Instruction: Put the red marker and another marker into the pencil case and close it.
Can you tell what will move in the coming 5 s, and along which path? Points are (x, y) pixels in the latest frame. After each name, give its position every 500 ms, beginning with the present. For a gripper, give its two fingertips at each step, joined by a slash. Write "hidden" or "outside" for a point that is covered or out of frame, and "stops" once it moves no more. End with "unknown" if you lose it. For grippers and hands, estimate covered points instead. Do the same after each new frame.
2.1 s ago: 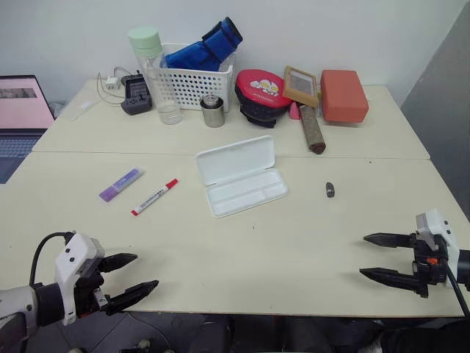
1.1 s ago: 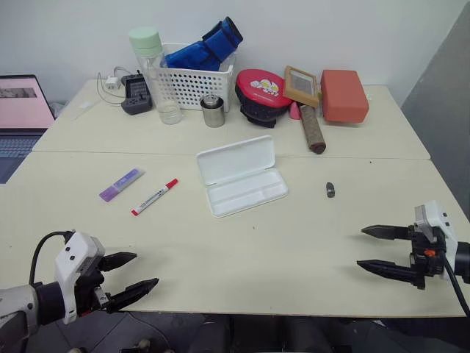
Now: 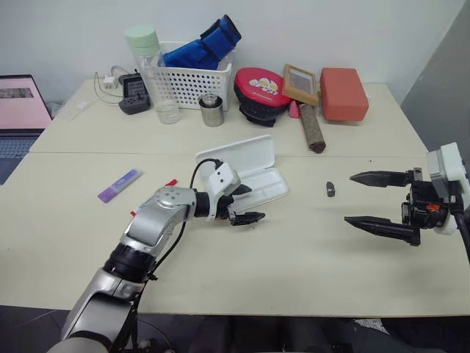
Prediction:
white plastic pencil case: (242, 176) (242, 176) (242, 177) (244, 186) (250, 206) (255, 220) (256, 224) stops
left gripper: (252, 190)/(265, 215) (256, 197)/(266, 218) (256, 202)/(262, 214) (257, 215)/(260, 221) (257, 238)/(259, 244) (259, 254)/(261, 259) (263, 258)/(264, 263) (265, 256)/(268, 268) (247, 225)/(257, 248) (195, 176)/(216, 201) (142, 184)/(166, 200)
right gripper: (350, 178)/(344, 218) (350, 182)/(343, 222) (357, 173)/(347, 212) (361, 171)/(350, 208) (360, 178)/(350, 217) (358, 183)/(350, 222) (358, 183)/(349, 222) (357, 183)/(348, 223) (351, 182)/(343, 223) (336, 177)/(332, 218) (316, 171)/(315, 216)

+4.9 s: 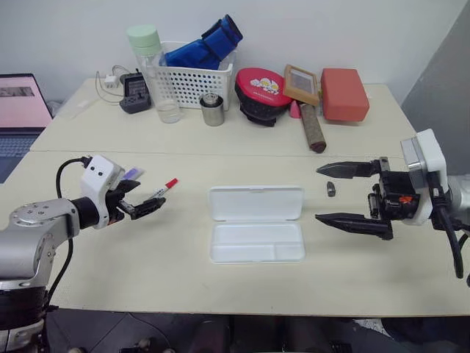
red and white marker: (155, 197) (155, 197) (155, 200) (156, 204) (179, 205) (220, 220) (254, 231) (257, 232) (257, 238) stops
left gripper: (140, 183)/(165, 199) (147, 190)/(169, 204) (153, 194)/(169, 205) (155, 199)/(165, 205) (182, 202)/(187, 207) (223, 216)/(227, 223) (258, 227)/(260, 235) (261, 227)/(263, 236) (265, 219)/(267, 244) (272, 211)/(278, 247) (140, 157)/(164, 174)
right gripper: (316, 171)/(315, 215) (317, 173)/(315, 219) (320, 173)/(316, 219) (322, 173)/(318, 219) (325, 174)/(321, 220) (333, 174)/(325, 221) (339, 175)/(328, 221) (339, 178)/(328, 224) (339, 177)/(328, 223) (341, 174)/(330, 220) (329, 171)/(324, 217)

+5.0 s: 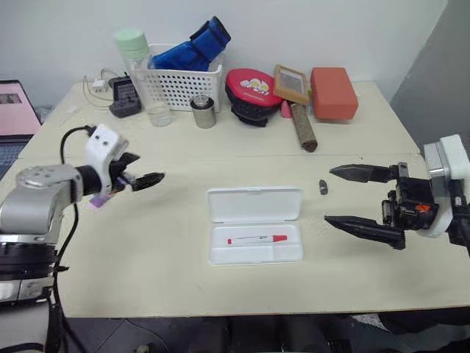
purple highlighter: (114, 189) (119, 185) (119, 188) (126, 193) (156, 201) (234, 214) (241, 241) (246, 251) stops
left gripper: (140, 157)/(164, 174) (101, 180)/(129, 193) (104, 186)/(130, 196) (116, 200)/(129, 203) (145, 204)/(156, 211) (222, 211)/(226, 226) (228, 235)/(232, 251) (233, 244)/(236, 261) (239, 237)/(240, 264) (251, 207)/(257, 243) (267, 154)/(282, 189)
right gripper: (329, 171)/(324, 217) (326, 176)/(322, 222) (328, 174)/(322, 221) (330, 173)/(324, 219) (332, 173)/(329, 222) (339, 172)/(338, 227) (340, 179)/(335, 232) (341, 182)/(335, 235) (341, 181)/(334, 233) (337, 179)/(326, 220) (328, 176)/(309, 193)

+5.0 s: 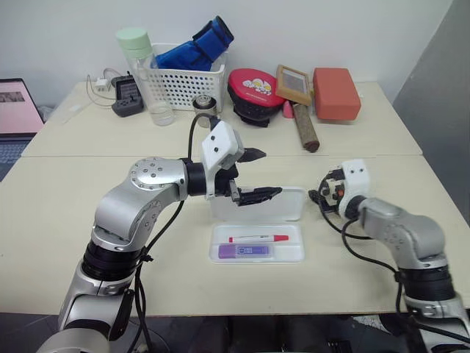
small dark gray eraser: (324, 188) (324, 188) (329, 185) (320, 208) (295, 242) (296, 248) (298, 252) (297, 254) (294, 253) (290, 252) (286, 249)
left gripper: (267, 154)/(282, 189) (268, 157)/(283, 191) (268, 160)/(283, 195) (256, 181)/(262, 220) (245, 204)/(242, 248) (231, 202)/(231, 245) (214, 197)/(217, 239) (212, 195)/(215, 240) (218, 196)/(220, 240) (225, 196)/(224, 240) (228, 196)/(227, 240)
right gripper: (328, 176)/(309, 193) (322, 182)/(316, 191) (328, 181)/(325, 188) (318, 204)/(318, 211) (296, 238)/(295, 246) (300, 223)/(299, 240) (306, 201)/(304, 228) (314, 215)/(314, 247) (307, 229)/(307, 250) (301, 243)/(300, 253) (295, 250)/(294, 254)

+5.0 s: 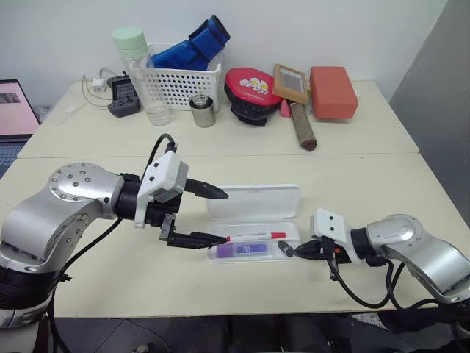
white plastic pencil case: (253, 224) (253, 224) (253, 224) (253, 224) (251, 223) (250, 223) (250, 223) (250, 223) (250, 223) (250, 235) (252, 240)
left gripper: (228, 196)/(227, 240) (231, 196)/(230, 240) (231, 197)/(231, 241) (231, 197)/(231, 241) (229, 195)/(229, 239) (210, 178)/(214, 218) (182, 170)/(192, 209) (178, 169)/(189, 208) (175, 169)/(188, 209) (176, 170)/(189, 209) (189, 178)/(197, 219)
right gripper: (295, 250)/(294, 254) (293, 251)/(293, 254) (284, 259)/(283, 263) (293, 254)/(293, 257) (284, 217)/(285, 221) (283, 146)/(275, 162) (272, 140)/(262, 165) (258, 163)/(256, 172) (255, 179)/(254, 182) (256, 204)/(255, 207) (259, 228)/(259, 231)

